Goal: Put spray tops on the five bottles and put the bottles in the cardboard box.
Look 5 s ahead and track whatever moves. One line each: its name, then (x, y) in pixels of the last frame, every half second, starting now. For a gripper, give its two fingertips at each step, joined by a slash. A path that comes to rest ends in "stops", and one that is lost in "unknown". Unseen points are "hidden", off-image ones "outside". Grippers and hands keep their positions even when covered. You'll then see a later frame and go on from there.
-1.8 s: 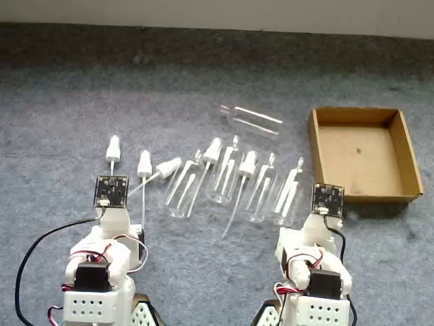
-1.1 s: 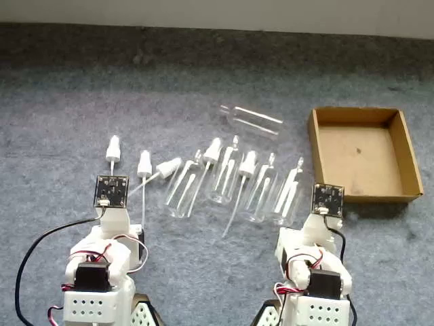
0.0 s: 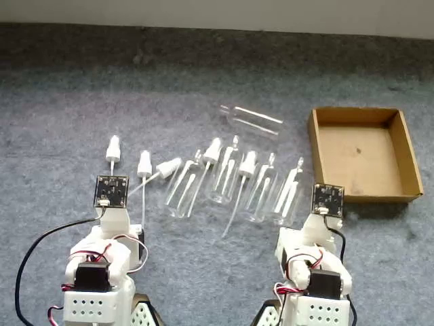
clear plastic bottle: (288, 195) (289, 191) (290, 187) (292, 185) (293, 183) (293, 183) (293, 183) (292, 182) (288, 179) stops
left gripper: (121, 239)/(129, 239) (121, 234)/(129, 234) (121, 230)/(129, 230) stops
right gripper: (293, 232)/(301, 234) (293, 224)/(302, 226) (294, 217)/(302, 218) (296, 219)/(304, 218) (298, 216)/(307, 214) (303, 194)/(312, 193) (285, 185)/(306, 183) (274, 179)/(302, 179) (274, 181)/(303, 182) stops

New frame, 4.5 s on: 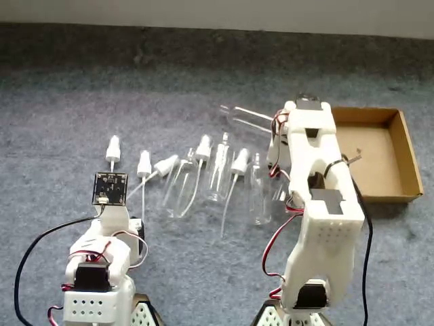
clear plastic bottle: (285, 179) (286, 179) hidden hidden hidden hidden hidden hidden (294, 171) (306, 149) (319, 116)
right gripper: (271, 181)/(302, 183) (273, 183)/(301, 180) (273, 186)/(300, 176) (271, 182)/(298, 172) (269, 178)/(296, 168) (268, 181)/(296, 173) (271, 181)/(297, 173) (272, 180)/(300, 172) (277, 172)/(306, 164) (286, 144)/(318, 138) (298, 102)/(337, 98)

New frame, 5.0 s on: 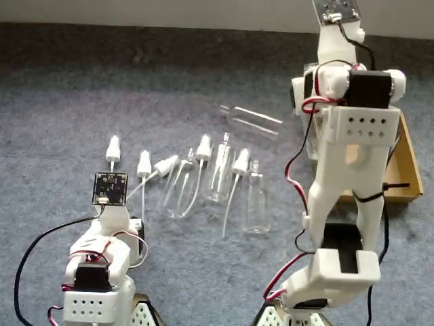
clear plastic bottle: (319, 116) (323, 141) (336, 145) (326, 160) (317, 174) (312, 177) (302, 177) (286, 178) (277, 176) (279, 168) (279, 168)
left gripper: (121, 230)/(129, 230) (121, 230)/(130, 231) (122, 228)/(130, 230) (122, 226)/(130, 229) (123, 224)/(130, 228) (123, 222)/(130, 226) (123, 216)/(129, 221) (121, 208)/(127, 214) (118, 199)/(125, 206) (119, 201)/(125, 208) (106, 189)/(115, 197)
right gripper: (298, 102)/(337, 98) (300, 121)/(342, 115) (313, 111)/(361, 105) (304, 132)/(348, 128) (296, 154)/(335, 150) (293, 155)/(329, 156) (283, 155)/(316, 157) (267, 157)/(299, 157) (258, 155)/(289, 154) (260, 144)/(293, 144) (260, 144)/(293, 144)

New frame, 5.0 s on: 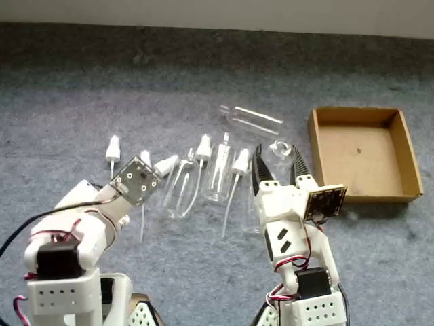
clear plastic bottle: (279, 168) (284, 167) (288, 166) (288, 166) (288, 166) (288, 166) (289, 166) (289, 166) (289, 166) (289, 166) (267, 170)
white spray top with tube: (144, 185) (144, 185) (144, 185) (142, 185) (142, 185) (142, 185) (141, 185) (139, 179) (136, 154) (132, 110) (167, 87)
white spray top with tube: (153, 175) (153, 175) (153, 175) (153, 174) (154, 176) (155, 177) (155, 177) (156, 174) (162, 178) stops
left gripper: (106, 189)/(115, 197) (109, 171)/(128, 185) (120, 159)/(150, 172) (127, 160)/(154, 163) (127, 169)/(152, 170) (129, 171)/(152, 172) (131, 172)/(151, 173) (130, 165)/(149, 166) (127, 138)/(146, 139) (120, 90)/(142, 91) (156, 68)/(186, 73)
right gripper: (260, 144)/(293, 144) (266, 143)/(298, 144) (269, 142)/(302, 143) (269, 142)/(302, 143) (269, 142)/(302, 143) (270, 142)/(302, 143) (270, 142)/(303, 143) (271, 142)/(303, 143) (271, 142)/(302, 143) (271, 142)/(302, 143) (247, 148)/(275, 142)

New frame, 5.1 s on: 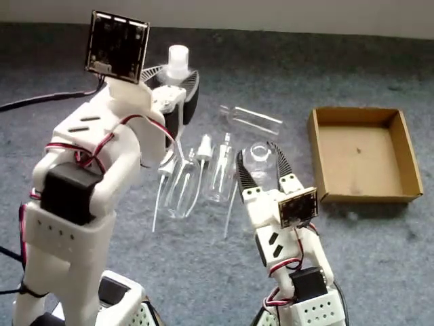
clear plastic bottle: (261, 170) (249, 177) (249, 177) (249, 177) (249, 177) (249, 178) (248, 178) (249, 178) (248, 179) (249, 178) (252, 177)
white spray top with tube: (176, 84) (213, 93) (207, 87) (225, 107) (233, 126) (239, 145) (241, 155) (241, 156) (241, 161) (245, 163) (249, 160)
left gripper: (165, 65)/(197, 71) (205, 73)/(235, 81) (188, 69)/(227, 75) (211, 89)/(245, 100) (221, 110)/(252, 121) (228, 130)/(256, 141) (231, 141)/(257, 152) (231, 141)/(258, 152) (233, 147)/(258, 158) (237, 150)/(261, 161) (238, 149)/(261, 162)
right gripper: (241, 150)/(269, 141) (227, 160)/(254, 149) (227, 160)/(254, 149) (227, 160)/(254, 149) (227, 161)/(254, 150) (228, 162)/(254, 151) (228, 163)/(253, 152) (229, 162)/(255, 153) (227, 163)/(253, 153) (228, 162)/(255, 154) (231, 161)/(259, 154)

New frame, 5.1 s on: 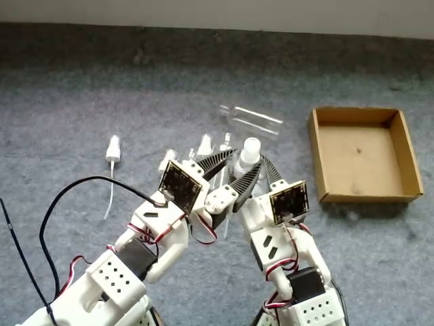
clear plastic bottle: (252, 177) (253, 175) (253, 175) (254, 175) (269, 174) (285, 171) (304, 166) (326, 152) (346, 128) (351, 111) (350, 107)
white spray top with tube: (250, 159) (251, 157) (252, 157) (253, 157) (271, 153) (284, 151) (302, 144) (327, 126) (354, 101) (359, 85) (356, 81)
left gripper: (238, 149)/(261, 162) (238, 149)/(261, 162) (203, 153)/(227, 162) (169, 157)/(193, 163) (151, 160)/(160, 162) (118, 170)/(128, 168) (117, 199)/(127, 198) (120, 206)/(129, 205) (121, 209)/(130, 208) stops
right gripper: (232, 161)/(260, 153) (233, 160)/(261, 153) (234, 160)/(262, 153) (236, 160)/(263, 152) (252, 155)/(281, 151) (266, 153)/(296, 150) (283, 143)/(315, 140) (309, 128)/(341, 131) (333, 105)/(365, 112) (339, 91)/(370, 98) (337, 88)/(368, 95)

